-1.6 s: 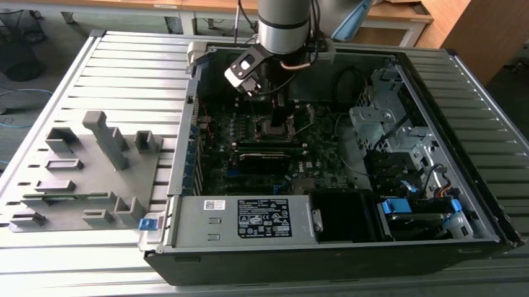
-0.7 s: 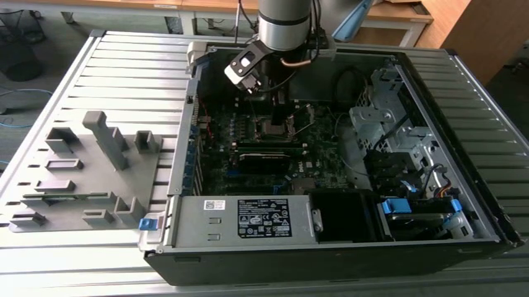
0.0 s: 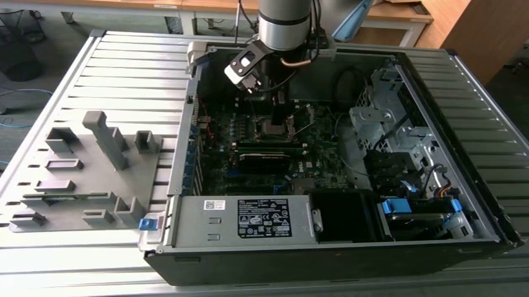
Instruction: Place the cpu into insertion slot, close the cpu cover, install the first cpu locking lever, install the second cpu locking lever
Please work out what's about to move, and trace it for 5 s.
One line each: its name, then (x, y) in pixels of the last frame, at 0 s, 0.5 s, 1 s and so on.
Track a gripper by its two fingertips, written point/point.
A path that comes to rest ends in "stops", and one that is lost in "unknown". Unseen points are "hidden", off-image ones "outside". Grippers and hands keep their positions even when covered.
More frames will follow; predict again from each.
gripper: (278, 127)/(276, 109) (278, 126)/(276, 109) (278, 124)/(277, 113) (277, 121)/(277, 116) (277, 119)/(277, 118) stops

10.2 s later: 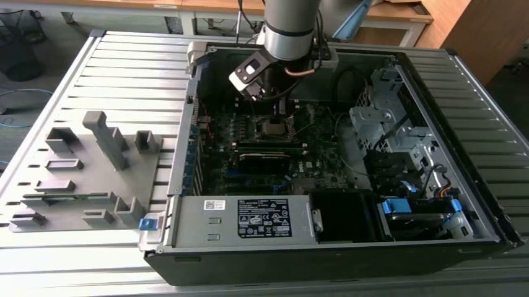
gripper: (277, 125)/(277, 125) (277, 123)/(277, 123) (277, 121)/(277, 121) (277, 119)/(277, 119) (277, 119)/(277, 119) (279, 119)/(279, 119) (279, 119)/(279, 119) (280, 117)/(280, 117) stops

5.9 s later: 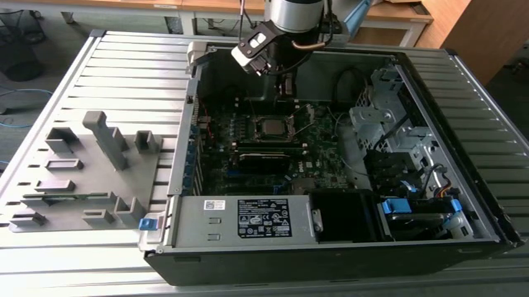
gripper: (281, 110)/(281, 110) (282, 110)/(282, 110) (285, 110)/(285, 110) (291, 110)/(291, 110) (297, 110)/(297, 110) (303, 110)/(303, 110) (309, 110)/(309, 110) (313, 110)/(313, 110) (318, 110)/(318, 110) (323, 110)/(323, 110) (324, 110)/(324, 110)

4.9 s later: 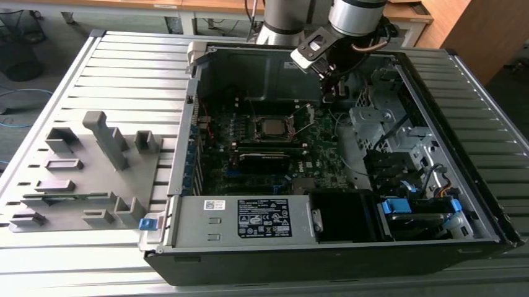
metal CPU socket cover: (302, 120) (302, 120) (302, 120) (302, 120) (302, 120) (302, 120) (302, 120) (302, 120) (298, 119) (294, 118) (286, 121)
gripper: (324, 110)/(324, 110) (324, 110)/(324, 110) (323, 113)/(323, 113) (323, 115)/(323, 115) (322, 117)/(322, 116) (322, 117)/(322, 117) (322, 117)/(322, 117) (320, 117)/(320, 117) (315, 118)/(315, 118) (307, 118)/(307, 118) (300, 119)/(300, 119)

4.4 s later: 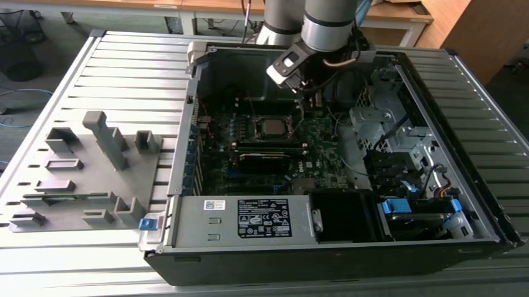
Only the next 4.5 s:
metal CPU socket cover: (295, 117) (288, 121) (281, 124) (274, 128) stops
gripper: (308, 118)/(308, 118) (301, 119)/(301, 119) (299, 119)/(299, 119) (298, 119)/(298, 119) (297, 119)/(297, 119) (292, 120)/(292, 120) (292, 120)/(292, 120) (291, 120)/(291, 120) (289, 121)/(289, 121) (287, 121)/(287, 121)

